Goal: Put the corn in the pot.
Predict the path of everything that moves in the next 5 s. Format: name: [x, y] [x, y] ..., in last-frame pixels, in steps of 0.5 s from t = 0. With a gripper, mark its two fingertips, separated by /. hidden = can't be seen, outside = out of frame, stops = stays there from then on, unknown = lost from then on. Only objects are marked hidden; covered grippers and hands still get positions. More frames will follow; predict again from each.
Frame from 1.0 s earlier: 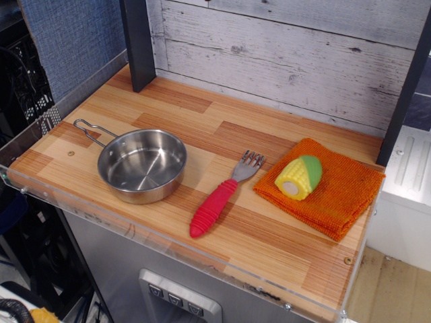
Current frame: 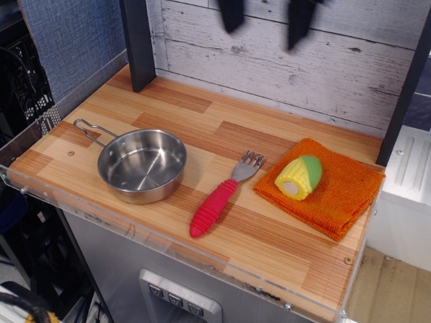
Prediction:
yellow and green toy corn: [299, 177] [299, 177] [299, 177] [296, 176] [295, 170] [262, 127] [209, 99] [163, 124] [135, 147] [131, 169] [130, 170]
black robot gripper: [231, 32]/[291, 50] [270, 99]/[323, 127] [266, 153]/[312, 180] [264, 171]/[306, 195] [267, 177]/[307, 199] [235, 135]/[277, 155] [184, 107]/[225, 125] [139, 133]/[176, 149] [112, 156]/[147, 171] [111, 157]/[150, 173] [119, 137]/[159, 155]

